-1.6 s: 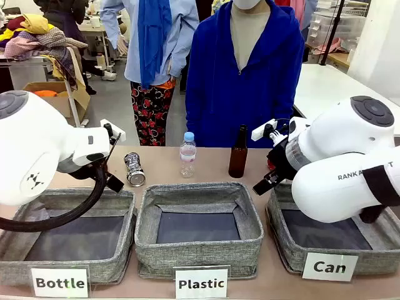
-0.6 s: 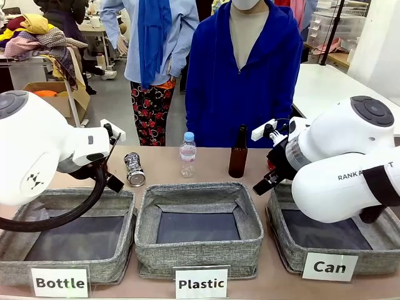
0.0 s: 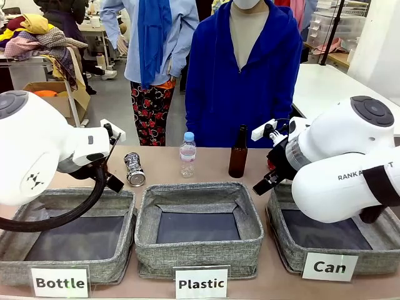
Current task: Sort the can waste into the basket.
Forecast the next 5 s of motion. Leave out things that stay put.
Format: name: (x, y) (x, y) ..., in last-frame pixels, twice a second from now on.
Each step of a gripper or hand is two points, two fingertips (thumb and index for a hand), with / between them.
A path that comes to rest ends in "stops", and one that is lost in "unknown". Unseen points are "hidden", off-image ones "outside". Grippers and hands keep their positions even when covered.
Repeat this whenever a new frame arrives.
small plastic bottle with blue cap: (188, 155) (188, 155) (188, 155) (188, 155) (188, 155) (188, 155) (188, 155) (189, 156) (197, 173) (206, 191) (207, 222)
hand on the left: outside outside outside outside outside (206, 135)/(204, 141) (204, 133)/(194, 115) (201, 149)/(193, 131) (206, 165)/(190, 155) (211, 181)/(187, 178) (201, 158)/(188, 160)
robot's left gripper: (119, 190)/(97, 176) (144, 193)/(125, 181) (114, 151)/(116, 163) (17, 124)/(22, 141) outside stops
robot's right gripper: (275, 175)/(255, 190) (263, 169)/(241, 180) (272, 157)/(260, 141) (366, 142)/(363, 115) outside outside outside (357, 124)/(325, 122) (363, 127)/(329, 127) (336, 128)/(304, 132) (307, 142)/(280, 144)

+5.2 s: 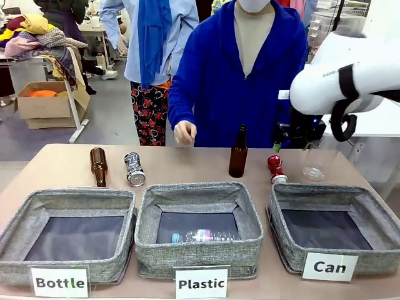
crushed red can: (276, 169) (276, 169) (276, 169) (277, 170) (277, 166) (294, 148) (341, 160) (370, 178) (359, 204) (331, 238) (326, 238)
large clear plastic bottle: (324, 148) (324, 148) (324, 148) (324, 148) (324, 148) (324, 148) (324, 148) (324, 148) (301, 128) (249, 101) (212, 112)
hand on the left: (193, 139)/(190, 142) outside outside outside outside outside outside outside (216, 132)/(211, 141) (232, 108)/(233, 125) (220, 112)/(217, 136)
hand on the right: outside outside outside outside outside (261, 148)/(267, 152) (292, 132)/(307, 131) (309, 136)/(330, 140) (286, 129)/(299, 144) (249, 99)/(246, 116) (235, 110)/(230, 121)
robot's right gripper: (302, 149)/(276, 150) (289, 171)/(265, 171) (286, 172)/(262, 172) (275, 174)/(271, 174) (276, 172)/(269, 172) (284, 148)/(278, 148) (326, 153)/(321, 155) (374, 191)/(378, 197) (364, 177)/(374, 193) (362, 172)/(372, 190) (360, 166)/(364, 180)

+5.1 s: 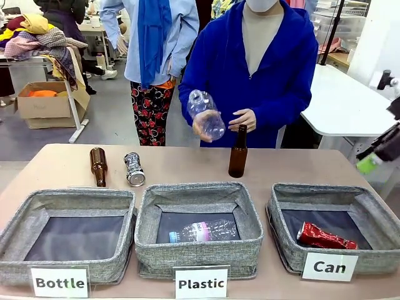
large clear plastic bottle: (206, 116) (182, 170) (185, 198) (194, 219) (196, 224) stops
brown glass bottle: (99, 166) (99, 166) (99, 166) (99, 166) (99, 166) (99, 166) (99, 166) (99, 166) (96, 167) (92, 167) (87, 166)
hand on the left: (219, 113)/(211, 139) (198, 151)/(208, 172) (192, 156)/(192, 174) (204, 140)/(201, 146) outside outside (185, 146)/(181, 150) (158, 130)/(153, 135) (116, 148)/(110, 148) (99, 158)/(87, 160) (98, 158)/(78, 166)
robot's left gripper: outside outside outside outside outside (7, 94)/outside (105, 126)/(75, 124) (104, 126)/(75, 125) (112, 122)/(86, 126) outside outside
robot's right gripper: (360, 162)/(359, 170) (359, 145)/(350, 120) (354, 143)/(345, 114) stops

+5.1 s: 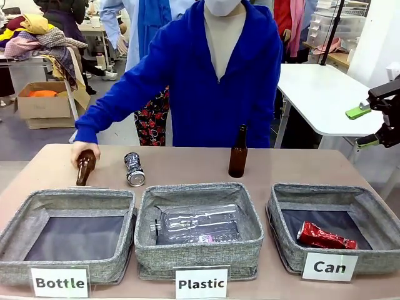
brown glass bottle: (86, 166) (94, 188) (101, 210) (109, 232) (99, 232) (88, 232) (81, 231) stops
brown glass bottle: (238, 153) (238, 153) (238, 153) (238, 153) (238, 153) (238, 153) (238, 153) (238, 153) (238, 153) (238, 153) (228, 150)
crushed black and silver can: (134, 169) (134, 169) (134, 169) (134, 169) (134, 169) (134, 169) (134, 169) (134, 169) (134, 169) (131, 168) (111, 163)
hand on the left: (97, 158)/(76, 167) (109, 158)/(91, 167) (120, 158)/(107, 166) (131, 157)/(122, 165) outside outside outside outside outside outside (197, 143)/(191, 145)
hand on the right: outside outside outside outside outside outside outside outside (245, 137)/(246, 145) (242, 149)/(246, 164) (234, 145)/(231, 159)
robot's left gripper: outside (12, 145)/outside outside outside outside (94, 138)/(72, 147) (142, 147)/(118, 150) (144, 164)/(120, 167) (140, 174)/(133, 174) (135, 173)/(134, 173) (135, 167)/(125, 168)

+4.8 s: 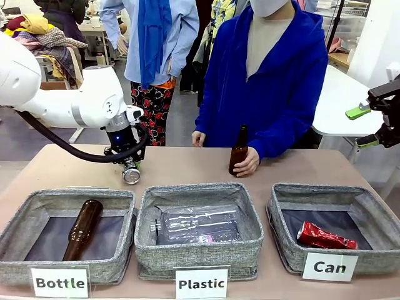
brown glass bottle: (239, 152) (211, 148) (183, 143) (149, 165) (104, 224) (109, 234) stops
crushed black and silver can: (130, 167) (81, 156) (33, 145) (4, 139) hidden hidden (2, 100) (97, 135) (193, 155) (287, 174) (318, 185)
hand on the left: (201, 146)/(197, 146) (191, 138)/(182, 143) (181, 130)/(168, 140) (159, 148)/(139, 161) (119, 204)/(91, 219) (127, 185)/(110, 193) (180, 146)/(174, 149) (191, 147)/(188, 149) outside outside outside
hand on the right: (236, 151)/(235, 165) (230, 137)/(226, 150) (223, 123)/(217, 135) (217, 115)/(209, 126) (209, 116)/(204, 128) (216, 115)/(210, 127) (229, 113)/(222, 123) (221, 110)/(214, 119) (213, 107)/(207, 117) (210, 108)/(205, 117) (214, 108)/(209, 117)
robot's left gripper: (138, 170)/(128, 171) (119, 150)/(109, 151) (48, 152)/(40, 149) outside outside outside outside (97, 154)/(96, 148) (193, 165)/(191, 158) (292, 187)/(290, 179) (337, 202)/(334, 193)
robot's right gripper: (356, 144)/(347, 116) (356, 144)/(347, 116) (356, 144)/(347, 116) (356, 144)/(347, 116) (356, 144)/(347, 116) (356, 144)/(347, 116) (356, 144)/(347, 116) (356, 144)/(347, 116) outside outside outside

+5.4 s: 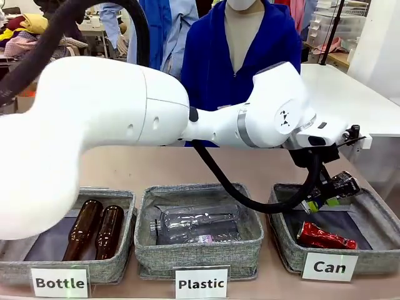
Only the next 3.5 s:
crushed black and silver can: (330, 193) (324, 199) (327, 206) stops
robot's left gripper: (335, 205)/(331, 196) (335, 205)/(324, 184) (333, 199)/(322, 178) (302, 173)/(286, 155) (224, 135)/(205, 124) (121, 110)/(114, 121) (60, 126)/(65, 147) (60, 129)/(65, 151)
robot's right gripper: outside outside outside outside outside (340, 147)/(332, 119) (301, 148)/(298, 119) (301, 148)/(298, 119)

